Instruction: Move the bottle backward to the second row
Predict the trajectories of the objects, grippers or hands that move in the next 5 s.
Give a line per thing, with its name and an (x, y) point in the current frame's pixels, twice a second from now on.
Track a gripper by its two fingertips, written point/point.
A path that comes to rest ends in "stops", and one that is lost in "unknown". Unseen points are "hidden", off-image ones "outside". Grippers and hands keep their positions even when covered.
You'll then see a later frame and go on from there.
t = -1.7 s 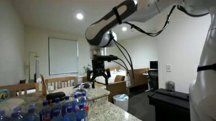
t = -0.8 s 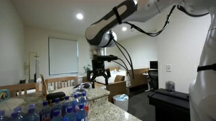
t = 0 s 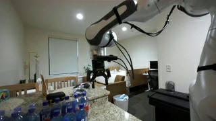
gripper: (107, 85)/(94, 88) (109, 79)/(97, 82) (123, 55)/(115, 58) (116, 59)/(109, 62) (109, 65)/(102, 68) (100, 76)/(92, 77) (93, 84)/(84, 84) (92, 88)/(83, 89) (93, 87)/(84, 89) (93, 89)/(84, 91) (90, 91)/(81, 94)

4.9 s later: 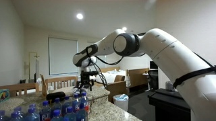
Fiji water bottle with blue cap: (85, 105) (85, 105) (85, 105) (85, 105) (86, 104) (86, 101) (89, 99) (92, 96) (92, 95) (91, 97) (96, 96)
gripper: (91, 91)/(81, 93) (89, 93)/(81, 95) (86, 95)/(83, 96) (86, 95)/(83, 96) (87, 95)/(84, 96) (88, 93)/(84, 94) (88, 90)/(85, 91) (93, 85)/(90, 86) (93, 86)/(90, 87) (91, 88)/(88, 89) (96, 87)/(93, 88)

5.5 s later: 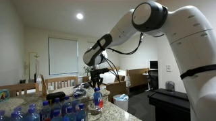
Fiji water bottle with blue cap: (98, 99) (100, 104) (95, 107) (90, 110) (84, 113) (91, 112) (95, 113) (96, 113) (94, 113) (91, 115) (91, 115)
gripper: (99, 90)/(96, 91) (101, 94)/(97, 95) (100, 90)/(96, 92) (95, 96)/(91, 98) (87, 104)/(82, 105) (93, 102)/(89, 102) (96, 102)/(92, 104) (96, 102)/(91, 104) (94, 103)/(90, 104) (93, 104)/(89, 106) (93, 105)/(89, 107)

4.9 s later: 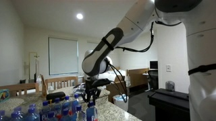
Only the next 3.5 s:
gripper: (94, 105)/(89, 107) (92, 106)/(87, 108) (92, 106)/(87, 108) (91, 105)/(86, 107) (92, 104)/(87, 106) (94, 98)/(83, 102) (99, 92)/(85, 94) (102, 94)/(88, 96)

